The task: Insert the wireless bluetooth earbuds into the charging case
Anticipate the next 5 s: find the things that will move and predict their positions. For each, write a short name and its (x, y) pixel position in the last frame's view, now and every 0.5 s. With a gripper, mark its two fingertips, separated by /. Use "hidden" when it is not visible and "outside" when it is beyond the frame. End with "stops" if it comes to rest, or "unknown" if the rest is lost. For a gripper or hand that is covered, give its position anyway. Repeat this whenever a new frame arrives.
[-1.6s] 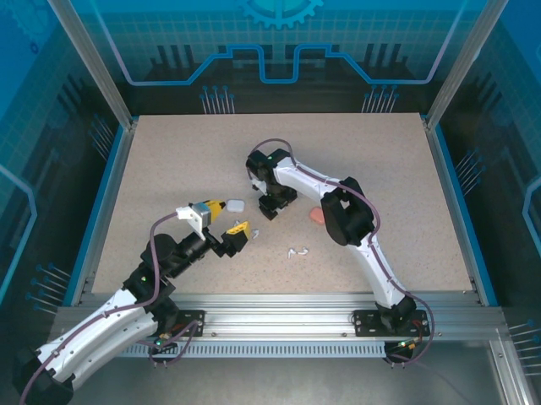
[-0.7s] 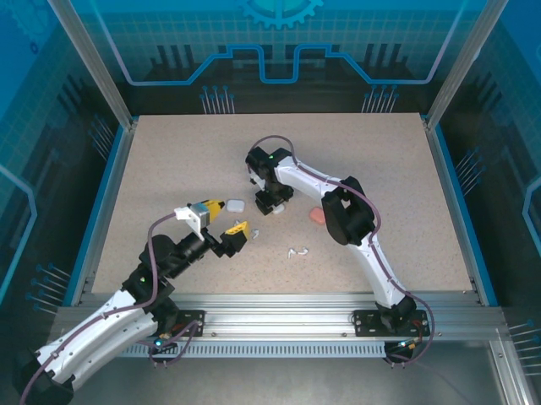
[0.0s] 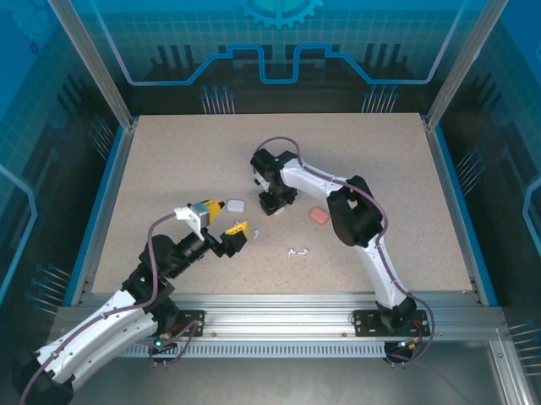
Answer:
robot's left gripper: (224, 204)/(247, 222) (218, 205)/(243, 217) (240, 209)/(254, 210) (270, 218)/(278, 220) (281, 220)/(287, 222) (285, 222)/(287, 222) (283, 213)/(285, 215) (273, 215)/(275, 219) stops
robot's right gripper: (272, 212)/(282, 205) (284, 214)/(294, 207) (292, 220)/(300, 210) (285, 225)/(291, 213) (285, 226)/(291, 214) (286, 226)/(292, 214) (287, 229)/(304, 200) (293, 222)/(308, 194) (284, 216)/(298, 189) (282, 210)/(297, 184) (286, 200)/(304, 176)

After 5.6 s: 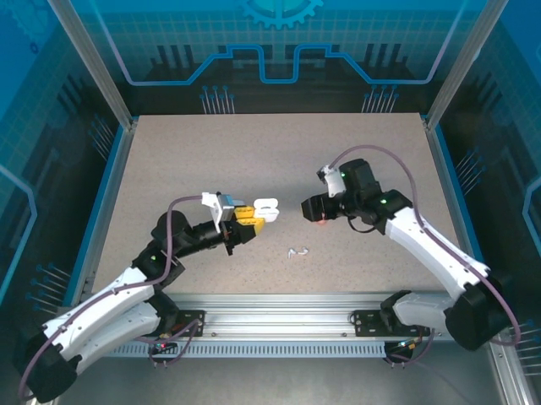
white charging case: (266, 210) (264, 213) (264, 213) (263, 213) (263, 213) (263, 213) (263, 213) (265, 213) (269, 214) (276, 215) (280, 216)
robot's left gripper: (261, 215)/(263, 220) (259, 217)/(261, 222) (258, 218)/(261, 223) (258, 218)/(261, 223) (258, 218)/(261, 223) (258, 218)/(261, 223) (259, 218)/(261, 223) (259, 218)/(261, 223) (264, 217)/(267, 222) (271, 220)/(273, 224) (275, 220)/(277, 225)
robot's right gripper: (304, 208)/(320, 203) (305, 238)/(318, 237) (302, 247)/(312, 246) (301, 249)/(310, 248) (300, 252)/(309, 251) (299, 250)/(307, 249) (300, 249)/(307, 248) (302, 248)/(306, 248) (312, 223)/(316, 221) (318, 204)/(321, 200) (296, 212)/(298, 206)

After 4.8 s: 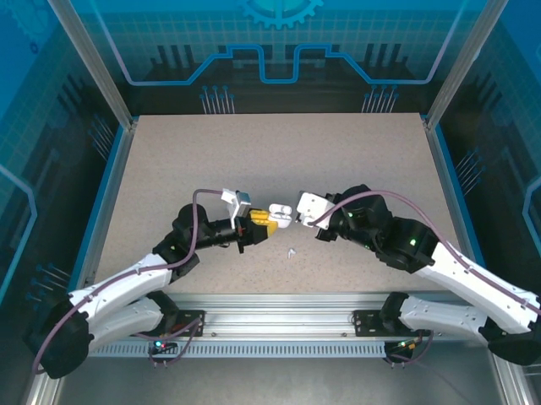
white earbud 1: (298, 219) hidden hidden hidden hidden hidden (287, 214) stops
robot's right gripper: (304, 207)/(306, 202) (293, 214)/(294, 209) (291, 214)/(292, 209) (289, 218)/(291, 212) (288, 221)/(293, 203) (306, 205)/(319, 184) (298, 206)/(310, 189) (288, 216)/(297, 202) (289, 219)/(296, 208) (289, 221)/(295, 210) (293, 214)/(302, 205)

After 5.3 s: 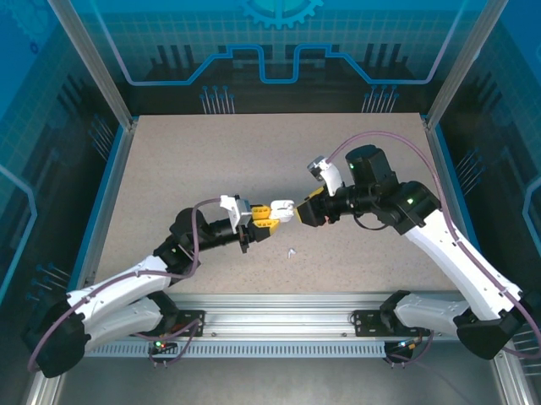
white charging case: (281, 211) (282, 212) (283, 212) (283, 212) (283, 212) (284, 208) (282, 194) (286, 190) stops
white earbud 1: (287, 210) (286, 212) (287, 213) (288, 213) (288, 212) (289, 208) (287, 194) (288, 192) stops
robot's left gripper: (276, 215)/(278, 220) (277, 215)/(279, 221) (277, 216)/(280, 222) (278, 216)/(280, 222) (278, 216)/(280, 222) (278, 214)/(280, 220) (277, 199)/(281, 205) (283, 196)/(287, 201) stops
robot's right gripper: (296, 211)/(307, 202) (285, 211)/(296, 202) (288, 211)/(297, 204) (290, 210)/(296, 205) (291, 218)/(297, 212) (297, 212)/(308, 202) (307, 194)/(322, 191) (293, 190)/(309, 187) (292, 186)/(305, 184) (291, 184)/(301, 183) (296, 184)/(300, 183)

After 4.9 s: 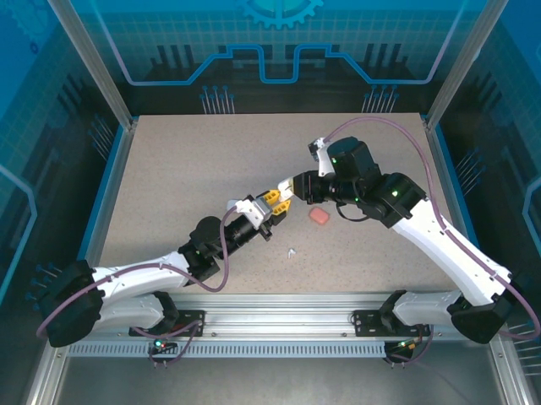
white charging case: (287, 189) (288, 189) (291, 192) (293, 195) (294, 196) (285, 195) (269, 193) (254, 193) (250, 196) (252, 198) (254, 198)
white earbud 1: (291, 190) (292, 190) (295, 194) (298, 197) (298, 197) (289, 196) (274, 195) (260, 194) (255, 198) (258, 199) (260, 200)
robot's left gripper: (284, 195)/(288, 200) (285, 195)/(289, 201) (288, 199)/(292, 204) (289, 201)/(293, 207) (290, 202)/(294, 208) (290, 202)/(293, 208) (283, 199)/(286, 204) (249, 199)/(253, 204) (246, 203)/(250, 208) (248, 204)/(252, 208) (250, 204)/(254, 209)
robot's right gripper: (295, 184)/(300, 183) (300, 185)/(303, 184) (299, 190)/(303, 187) (301, 193)/(306, 190) (303, 197)/(312, 192) (308, 198)/(317, 192) (315, 203)/(331, 195) (296, 242)/(308, 238) (288, 251)/(298, 247) (284, 252)/(292, 249) (286, 255)/(293, 252)

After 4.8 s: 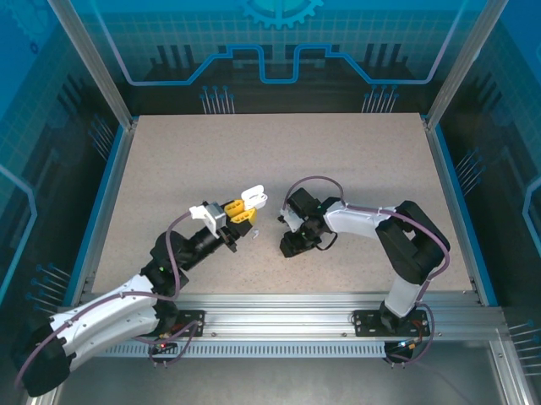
white charging case: (254, 198) (254, 198) (254, 198) (261, 202) (273, 209) stops
white earbud 1: (260, 200) (260, 200) (260, 200) (267, 204) (278, 212) hidden hidden hidden hidden hidden (281, 209)
white earbud 2: hidden hidden hidden (298, 229) (295, 207) (269, 211) hidden hidden hidden hidden (271, 211)
robot's left gripper: (250, 204)/(254, 209) (250, 204)/(254, 209) (250, 204)/(254, 209) (257, 207)/(260, 212) (269, 215)/(272, 219) stops
robot's right gripper: (285, 254)/(293, 251) (288, 256)/(294, 253) (291, 253)/(295, 251) (305, 225)/(309, 222) (298, 207)/(302, 201) (278, 209)/(282, 202) (275, 208)/(279, 201) (274, 213)/(277, 205) (284, 209)/(300, 185) (286, 209)/(301, 192) (275, 217)/(282, 205)

